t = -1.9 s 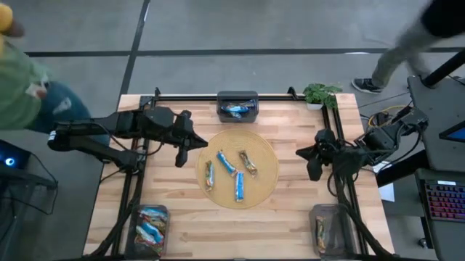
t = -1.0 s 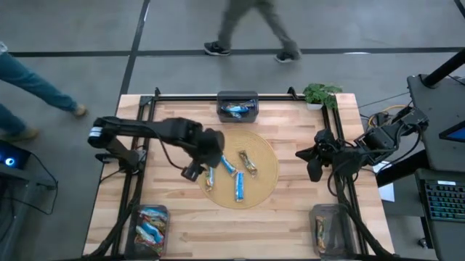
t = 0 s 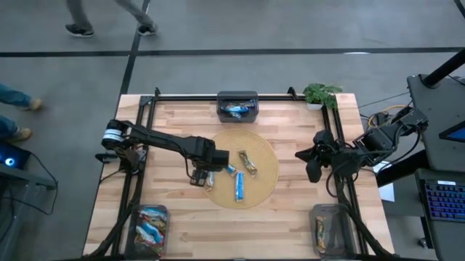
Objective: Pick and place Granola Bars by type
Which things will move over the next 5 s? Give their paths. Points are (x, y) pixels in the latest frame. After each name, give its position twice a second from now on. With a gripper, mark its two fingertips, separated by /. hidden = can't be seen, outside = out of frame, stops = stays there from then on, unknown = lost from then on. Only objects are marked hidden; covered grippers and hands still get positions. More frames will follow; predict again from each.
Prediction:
blue and clear wrapped granola bar: (209, 176) (210, 176) (211, 176) (211, 176) (211, 175) (214, 174) (226, 170) (259, 164) (271, 165) (277, 150) (284, 134)
robot's left gripper: (206, 162)/(203, 172) (207, 166)/(215, 172) (207, 170)/(216, 172) (205, 170)/(212, 171) (207, 170)/(211, 171) (211, 170)/(212, 170) (229, 164)/(230, 164) (263, 158)/(264, 160) (274, 162)/(274, 163) (282, 147)/(282, 149) (284, 123)/(284, 125)
robot's right gripper: (296, 154)/(296, 154) (295, 154)/(296, 154) (295, 154)/(295, 154) (295, 154)/(295, 154) (295, 152)/(295, 152) (295, 152)/(295, 152) (295, 152)/(296, 152) (300, 149)/(300, 149) (313, 136)/(313, 136) (311, 136)/(311, 136) (307, 138)/(308, 132)

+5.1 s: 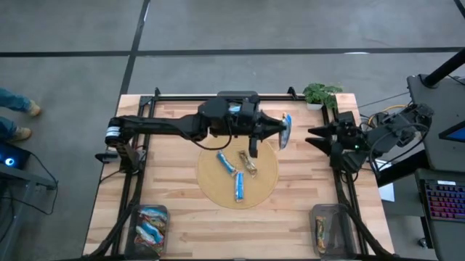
blue and clear wrapped granola bar: (285, 131) (288, 130) (288, 131) (288, 131) (288, 131) (288, 132) (287, 138) (292, 159) (306, 203) (327, 223) (339, 228)
robot's left gripper: (285, 123)/(285, 125) (289, 123)/(289, 125) (289, 125)/(289, 127) (289, 125)/(289, 127) (289, 126)/(289, 128) (289, 126)/(289, 128) (288, 124)/(288, 133) (272, 102)/(272, 115) (263, 114)/(262, 126) (262, 114)/(262, 125) (259, 116)/(259, 127)
robot's right gripper: (305, 139)/(307, 131) (297, 144)/(300, 132) (289, 145)/(293, 132) (284, 143)/(289, 131) (280, 142)/(284, 133) (282, 140)/(283, 137) (282, 140)/(282, 138) (285, 172)/(285, 170) (313, 211)/(313, 209) (341, 231)/(341, 229) (352, 243)/(353, 241)

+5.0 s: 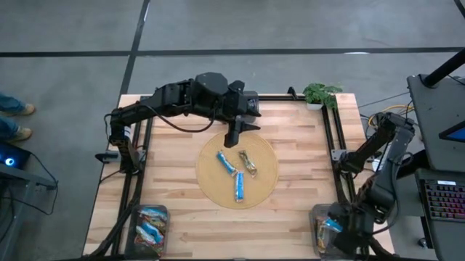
blue and clear wrapped granola bar: (339, 228) (331, 227) (332, 229) (333, 233) stops
robot's left gripper: (259, 116)/(259, 127) (259, 117)/(259, 127) (259, 117)/(258, 128) (258, 117)/(258, 128) (258, 115)/(258, 125) (254, 114)/(254, 120) (238, 119)/(238, 120) (228, 113)/(228, 113) (225, 123)/(225, 123) (213, 126)/(213, 126) (213, 129)/(215, 135)
robot's right gripper: (352, 243)/(353, 241) (339, 242)/(340, 241) (344, 244)/(346, 243) (344, 243)/(347, 241) (334, 243)/(342, 238) (302, 216)/(306, 213) (296, 186)/(296, 186) (293, 162)/(293, 162) (290, 152)/(290, 152) stops

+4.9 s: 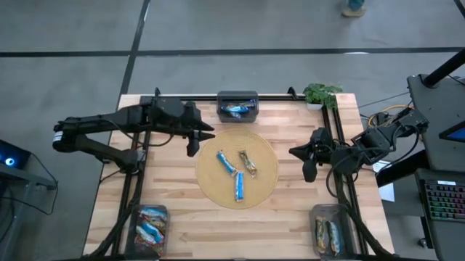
brown wrapped granola bar: (248, 163) (248, 163) (248, 163) (248, 163) (248, 163) (249, 163) (249, 163) (249, 163) (261, 160) (279, 162) (295, 194)
robot's left gripper: (214, 130)/(215, 135) (212, 126)/(214, 134) (207, 130)/(208, 137) (198, 128)/(200, 136) (185, 131)/(186, 133) (182, 131)/(182, 131) stops
robot's right gripper: (289, 150)/(289, 150) (282, 152)/(282, 152) (261, 157)/(267, 151) (245, 157)/(254, 149) (239, 161)/(248, 154) (241, 160)/(249, 153) (242, 164)/(249, 159) (245, 162)/(247, 160) (248, 160)/(248, 159) (269, 166)/(269, 165) (294, 193)/(294, 192)

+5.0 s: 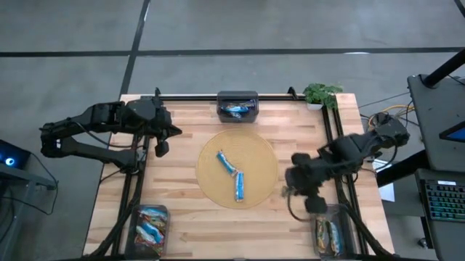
brown wrapped granola bar: (295, 194) (320, 233) hidden hidden hidden hidden hidden hidden hidden (328, 235) (328, 235)
robot's right gripper: (294, 193)/(294, 192) (328, 230)/(327, 229) (344, 243)/(343, 242) (345, 233)/(344, 232) (341, 232)/(340, 230) (335, 231)/(336, 230) (331, 227)/(332, 227) (337, 227)/(338, 227) (330, 231)/(338, 228) (305, 215)/(312, 210) (284, 200)/(288, 190)

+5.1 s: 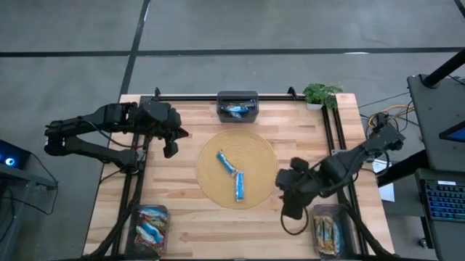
blue wrapped granola bar: (227, 163) (227, 163) (227, 163) (227, 163) (227, 163) (227, 163) (227, 163) (227, 164) (227, 163) (229, 159) (235, 142)
robot's left gripper: (188, 134)/(188, 134) (190, 132)/(190, 132) (191, 129)/(191, 129) (198, 126)/(198, 128) (206, 132)/(205, 141) (219, 139)/(215, 147) (226, 149)/(220, 155) (225, 155)/(220, 161) (223, 156)/(219, 161) (224, 155)/(223, 157) (229, 139)/(228, 141)
robot's right gripper: (281, 197)/(283, 186) (271, 178)/(270, 168) (265, 159)/(266, 152) (264, 151)/(264, 151) (265, 152)/(265, 151) (265, 152)/(265, 152) (265, 152)/(265, 152) (265, 153)/(265, 153) (265, 154)/(265, 154) (264, 154)/(264, 154) (265, 149)/(265, 149)

